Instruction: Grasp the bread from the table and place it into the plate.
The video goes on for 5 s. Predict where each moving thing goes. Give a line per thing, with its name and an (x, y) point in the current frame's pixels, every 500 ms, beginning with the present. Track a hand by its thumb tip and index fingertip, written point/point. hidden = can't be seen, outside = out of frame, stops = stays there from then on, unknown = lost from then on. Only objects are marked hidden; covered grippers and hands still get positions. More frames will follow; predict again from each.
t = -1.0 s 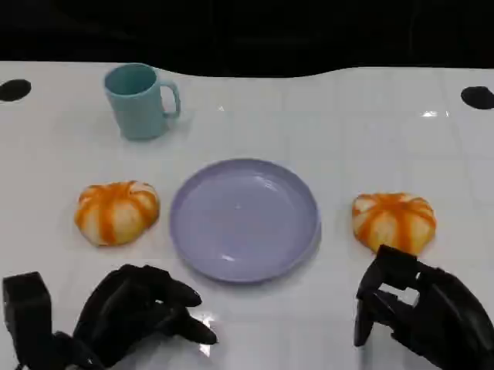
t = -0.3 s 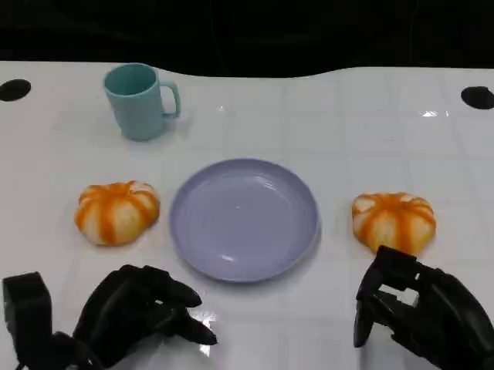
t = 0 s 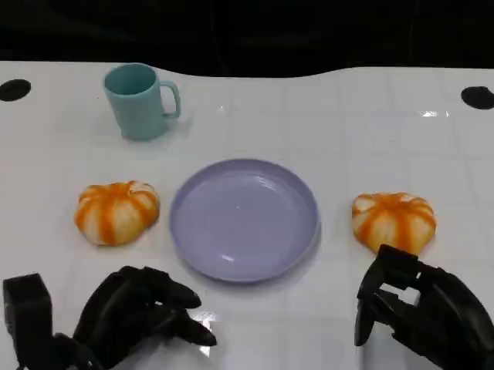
orange-striped bread roll: (394, 225) (394, 225) (394, 225) (394, 225) (394, 225) (394, 225) (397, 224) (398, 220) (374, 208) (324, 201) (273, 193)
right black robot hand: (364, 295)/(360, 299) (371, 283)/(348, 262) (384, 289)/(354, 213) (392, 284)/(360, 195) (388, 270)/(358, 186) (381, 271)/(354, 195) (381, 265)/(358, 203) (377, 256)/(359, 216) (355, 251)/(339, 216) (310, 244)/(292, 211) (265, 237)/(244, 207)

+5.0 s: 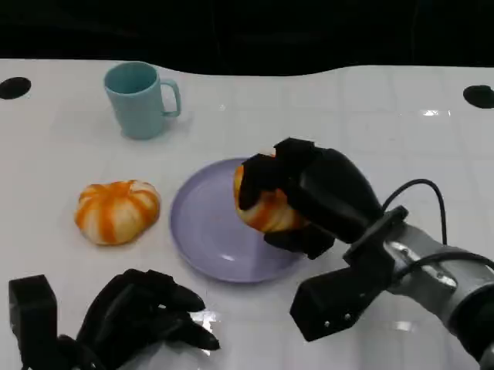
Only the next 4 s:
orange-striped bread roll: (273, 193) (254, 215) (264, 238) stops
right black robot hand: (265, 237)/(244, 207) (253, 255)/(218, 218) (268, 247)/(232, 200) (277, 252)/(238, 186) (291, 270)/(260, 209) (329, 282)/(319, 266) (369, 301)/(366, 297) (372, 302)/(371, 304) (367, 300)/(368, 303)

